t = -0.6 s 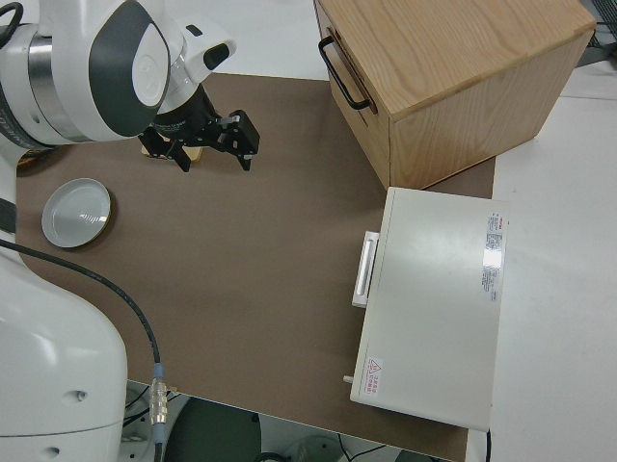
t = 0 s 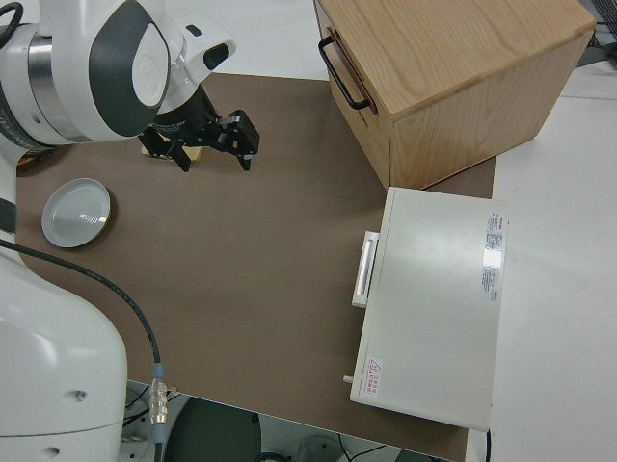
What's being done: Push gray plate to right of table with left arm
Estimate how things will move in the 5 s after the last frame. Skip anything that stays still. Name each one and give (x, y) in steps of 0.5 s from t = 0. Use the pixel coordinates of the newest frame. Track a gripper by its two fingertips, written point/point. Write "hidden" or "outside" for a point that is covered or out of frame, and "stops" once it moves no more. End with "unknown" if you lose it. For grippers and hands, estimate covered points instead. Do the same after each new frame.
gray plate: (76, 213) (76, 213) (76, 213) (76, 213) (76, 213) (76, 213) (76, 213) (78, 215) (82, 218) (101, 225) (121, 232)
left gripper: outside outside outside outside outside (47, 205)/(44, 211) (59, 217)/(56, 223) (58, 216)/(55, 223) (59, 217)/(57, 223) (78, 224)/(75, 231) (96, 232)/(94, 239)

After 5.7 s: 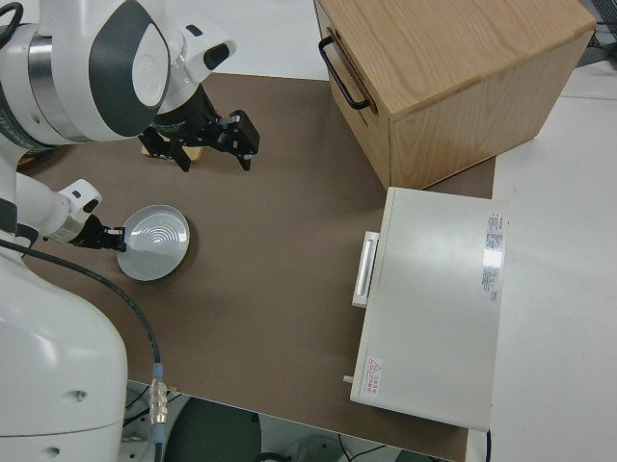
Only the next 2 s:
gray plate: (153, 243) (188, 253) (196, 255) stops
left gripper: (126, 244)/(124, 251) (159, 257)/(157, 263) (136, 228)/(134, 235) (100, 189)/(97, 196) (63, 150)/(60, 158)

